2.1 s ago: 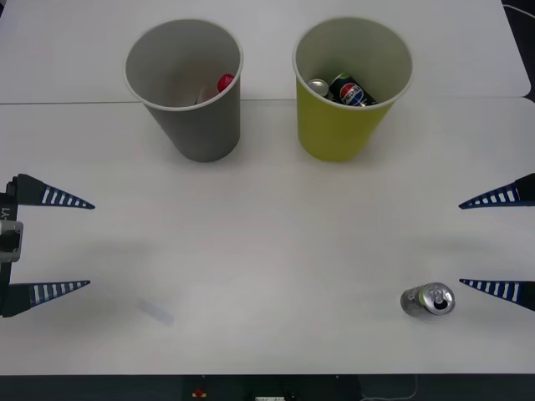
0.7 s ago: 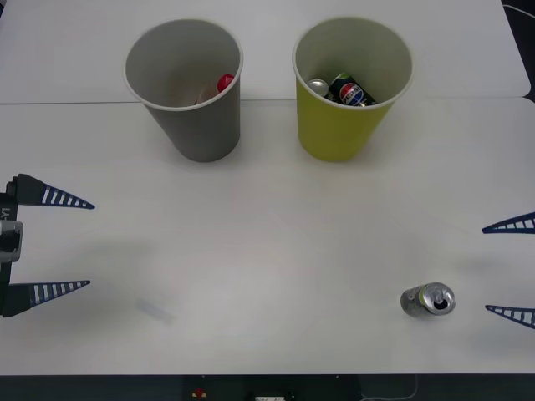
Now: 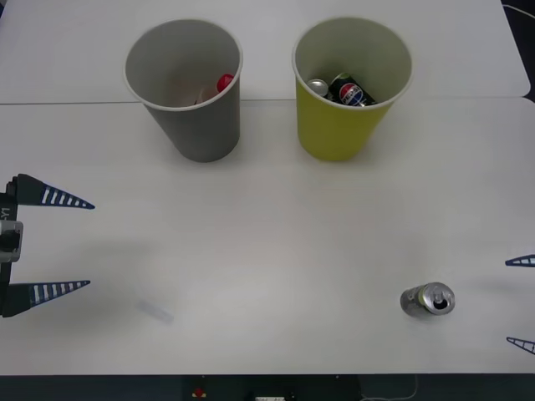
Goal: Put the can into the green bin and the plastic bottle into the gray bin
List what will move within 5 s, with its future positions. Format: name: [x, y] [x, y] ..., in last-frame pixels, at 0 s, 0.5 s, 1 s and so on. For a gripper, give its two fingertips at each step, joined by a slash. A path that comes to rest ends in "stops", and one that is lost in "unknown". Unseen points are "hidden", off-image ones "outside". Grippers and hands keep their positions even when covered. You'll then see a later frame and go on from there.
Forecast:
black Pepsi can: [427, 300] [427, 300] [427, 300] [427, 300] [426, 296] [425, 289] [430, 282] [438, 266] [456, 222] [474, 178] [485, 133]
robot's right gripper: [512, 337]/[510, 267] [487, 345]/[488, 281] [451, 335]/[458, 278] [414, 322]/[425, 269] [402, 313]/[411, 270] [405, 294]/[406, 288] [409, 283]/[410, 280] [416, 266]/[417, 262] [435, 230]/[437, 227] [456, 182]/[458, 181] [459, 129]/[462, 127]

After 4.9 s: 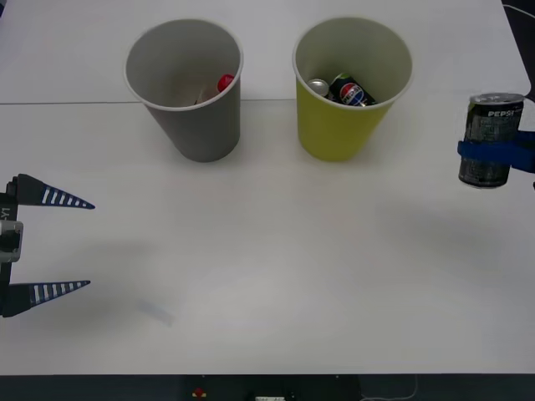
black Pepsi can: [490, 140] [451, 87] [413, 33] [379, 42] [344, 94] [341, 99] stops
robot's right gripper: [462, 136]/[464, 134] [430, 73]/[433, 71] [396, 32]/[399, 31] [368, 33]/[374, 30] [346, 50]/[382, 32] [359, 47]/[392, 25] [399, 86]/[424, 45] [450, 151]/[463, 92] [486, 211]/[493, 144] [486, 252]/[496, 182] [478, 263]/[488, 194]

